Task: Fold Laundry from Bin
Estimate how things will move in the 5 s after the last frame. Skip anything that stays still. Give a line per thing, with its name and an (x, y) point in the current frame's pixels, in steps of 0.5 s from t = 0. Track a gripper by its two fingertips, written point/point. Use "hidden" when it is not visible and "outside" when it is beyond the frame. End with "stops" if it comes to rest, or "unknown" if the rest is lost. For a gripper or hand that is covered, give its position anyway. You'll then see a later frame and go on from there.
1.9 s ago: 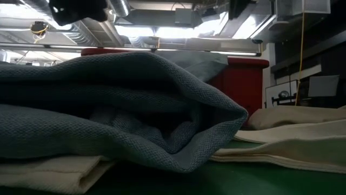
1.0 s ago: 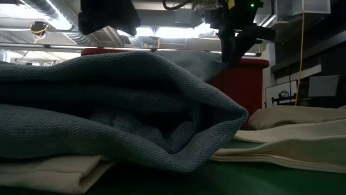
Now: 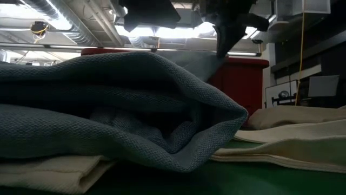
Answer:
light blue jeans: (119, 108) (118, 108) (118, 108) (118, 107) (118, 107) (119, 106) (119, 103) (117, 102) (114, 101) (117, 99) (127, 95)
cream canvas tote bag: (200, 154) (200, 154) (200, 154) (200, 154) (200, 154) (200, 154) (201, 156) (205, 160) (211, 163) (214, 165) (214, 165)
left gripper: (129, 30)/(174, 27) (143, 33)/(183, 31) (152, 46)/(194, 44) (151, 44)/(190, 41) (147, 42)/(189, 37) (143, 33)/(186, 27) (139, 22)/(181, 11) (132, 8)/(169, 1) outside outside outside
right gripper: (218, 57)/(222, 58) (210, 53)/(213, 53) (200, 43)/(204, 44) (193, 35)/(197, 36) (193, 32)/(197, 33) (201, 35)/(206, 37) (210, 42)/(215, 45) (214, 49)/(219, 51) (215, 50)/(220, 52) (215, 50)/(220, 51) outside

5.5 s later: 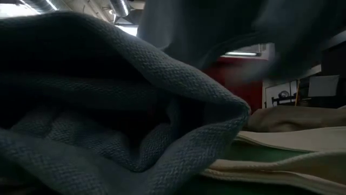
light blue jeans: (138, 92) (141, 95) (133, 103) (130, 106) stops
left gripper: outside (162, 19)/(167, 17) (164, 49)/(168, 48) (167, 67)/(171, 66) (167, 67)/(171, 66) (167, 67)/(171, 66) (167, 67)/(171, 66) (167, 67)/(171, 66) (167, 67)/(171, 66) (168, 67)/(172, 66) (172, 68)/(177, 67)
right gripper: outside outside (279, 66)/(285, 66) (277, 70)/(283, 70) (272, 68)/(280, 68) (275, 41)/(281, 41) outside outside outside outside outside

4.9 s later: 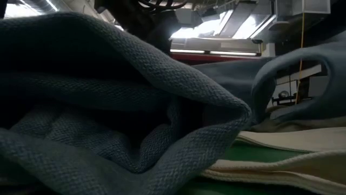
light blue jeans: (130, 106) (126, 104) (123, 104) (121, 105) (121, 104) (121, 104) (122, 104) (120, 104) (120, 103) (127, 101) (132, 99)
left gripper: (169, 67)/(173, 66) (164, 56)/(186, 53) (153, 36)/(192, 28) (170, 11)/(201, 0) (213, 6)/(233, 2) (259, 30)/(275, 24) (279, 18)/(293, 14) outside outside outside (235, 16)/(297, 16)
right gripper: outside outside (300, 1)/(306, 2) (291, 5)/(297, 6) (289, 2)/(296, 3) (291, 0)/(298, 2) outside outside outside outside outside

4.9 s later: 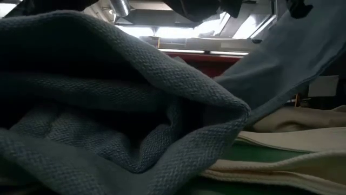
red plastic bin: (175, 89) (175, 89) (175, 89) (175, 89) (175, 89) (175, 89) (175, 89) (175, 89) (173, 90) (170, 91) (168, 92)
left gripper: (235, 16)/(297, 16) outside outside (130, 41)/(141, 41) (110, 52)/(126, 52) (99, 64)/(118, 64) (115, 68)/(131, 66) (144, 70)/(157, 67) (153, 73)/(167, 70) (146, 73)/(160, 70) (135, 74)/(149, 72)

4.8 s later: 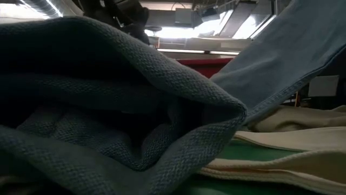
light blue jeans: (132, 100) (132, 100) (159, 95) (157, 95) (161, 96) (156, 105) (154, 105) (139, 106) (132, 107) stops
cream canvas tote bag: (214, 165) (214, 165) (208, 141) (197, 141) (196, 141) (196, 141) (195, 142) (205, 152) (208, 154) stops
left gripper: (141, 73)/(154, 70) (127, 76)/(141, 75) (114, 92)/(127, 91) (111, 95)/(124, 95) (105, 92)/(115, 92) (77, 89)/(84, 89) (69, 92)/(75, 92) (42, 83)/(51, 83) (46, 57)/(68, 54) (82, 50)/(102, 57) (84, 51)/(104, 58)
right gripper: outside outside outside outside outside (330, 10)/(336, 8) (335, 17)/(342, 16) (339, 22)/(344, 20) (332, 27)/(345, 26) outside (268, 65)/(277, 63)

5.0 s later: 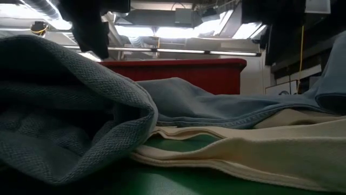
light blue jeans: (132, 107) (132, 107) (132, 107) (126, 108) (120, 108) (119, 108) (119, 109) (119, 110) stops
cream canvas tote bag: (208, 154) (208, 154) (208, 154) (211, 158) (212, 164) (211, 166) (212, 164) (213, 158) (215, 152) (216, 149) (216, 149)
left gripper: (84, 51)/(104, 58) (83, 51)/(104, 58) (83, 51)/(104, 58) (73, 55)/(90, 60) (69, 67)/(83, 68) (88, 79)/(102, 79) (94, 87)/(110, 87) (93, 88)/(109, 88) (92, 89)/(108, 89) (88, 85)/(103, 85) (81, 79)/(96, 79)
right gripper: (268, 65)/(277, 63) (248, 104)/(253, 103) (252, 117)/(257, 117) (271, 110)/(275, 110) (302, 97)/(306, 96) (310, 96)/(315, 95) (312, 96)/(317, 96) (318, 97)/(323, 96) (323, 97)/(328, 97) (326, 97)/(331, 97) (326, 97)/(331, 97)

